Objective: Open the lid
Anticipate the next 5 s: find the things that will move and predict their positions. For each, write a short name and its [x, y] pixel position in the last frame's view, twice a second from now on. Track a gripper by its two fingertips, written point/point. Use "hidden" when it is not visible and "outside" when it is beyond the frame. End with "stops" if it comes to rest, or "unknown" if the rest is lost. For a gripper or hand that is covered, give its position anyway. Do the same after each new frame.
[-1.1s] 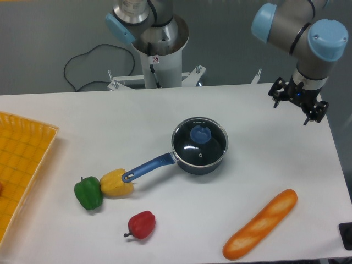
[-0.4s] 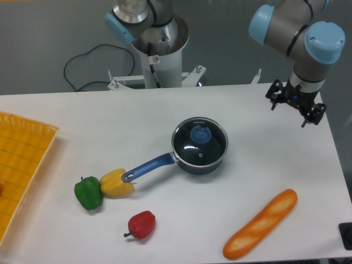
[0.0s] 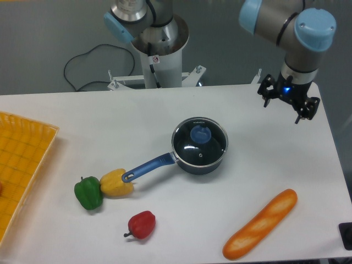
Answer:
gripper: [296, 119]/[267, 104] [275, 125]/[246, 110] [247, 125]/[217, 116] [230, 116]/[201, 109] [223, 123]/[194, 117] [222, 127]/[193, 122] [220, 136]/[191, 132] [219, 137]/[190, 133] [213, 139]/[186, 135] [212, 137]/[185, 133] [209, 138]/[189, 134]

